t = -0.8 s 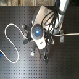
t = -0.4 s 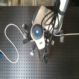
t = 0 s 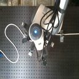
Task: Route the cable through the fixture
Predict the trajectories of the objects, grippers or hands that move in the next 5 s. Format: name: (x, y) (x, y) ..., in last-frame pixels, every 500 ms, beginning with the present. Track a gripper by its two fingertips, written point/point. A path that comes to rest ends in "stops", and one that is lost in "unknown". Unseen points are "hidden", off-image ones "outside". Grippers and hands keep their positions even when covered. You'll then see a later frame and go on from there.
white cable: (31, 40) (31, 40) (31, 40) (31, 40) (31, 39) stops
robot's right gripper: (38, 36)/(38, 36) (39, 34)/(39, 33) (43, 32)/(43, 31) (46, 33)/(47, 32) (49, 33)/(49, 32) (48, 33)/(49, 32) (48, 32)/(48, 32) (47, 32)/(48, 32) (47, 34)/(47, 34) (45, 37)/(46, 37) (46, 37)/(46, 37)

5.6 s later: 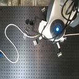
white cable: (31, 39) (31, 39) (31, 39) (31, 39) (31, 39) (31, 40) (31, 40) (31, 40) (31, 40) stops
robot's right gripper: (49, 34)/(49, 34) (48, 32)/(49, 32) (49, 30)/(49, 30) (49, 29)/(49, 28) (46, 29)/(47, 29) (44, 29)/(45, 29) (44, 29)/(45, 28) (45, 29)/(45, 29) (43, 30)/(43, 30) (44, 30)/(44, 29) (41, 32)/(41, 31)

